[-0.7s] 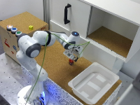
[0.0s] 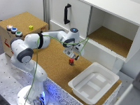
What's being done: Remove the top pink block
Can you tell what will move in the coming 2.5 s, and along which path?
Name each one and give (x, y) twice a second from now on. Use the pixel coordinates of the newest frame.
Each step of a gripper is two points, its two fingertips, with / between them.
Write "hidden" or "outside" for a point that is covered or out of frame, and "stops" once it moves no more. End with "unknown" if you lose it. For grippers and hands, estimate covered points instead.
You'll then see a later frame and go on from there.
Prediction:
pink block: (71, 60) (71, 60) (71, 60) (70, 60) (67, 59) (65, 58)
gripper: (79, 55)/(72, 51) (82, 62)/(76, 58) (81, 64)/(78, 61) (75, 59)/(75, 59) (68, 56)/(68, 55) (68, 55)/(68, 55)

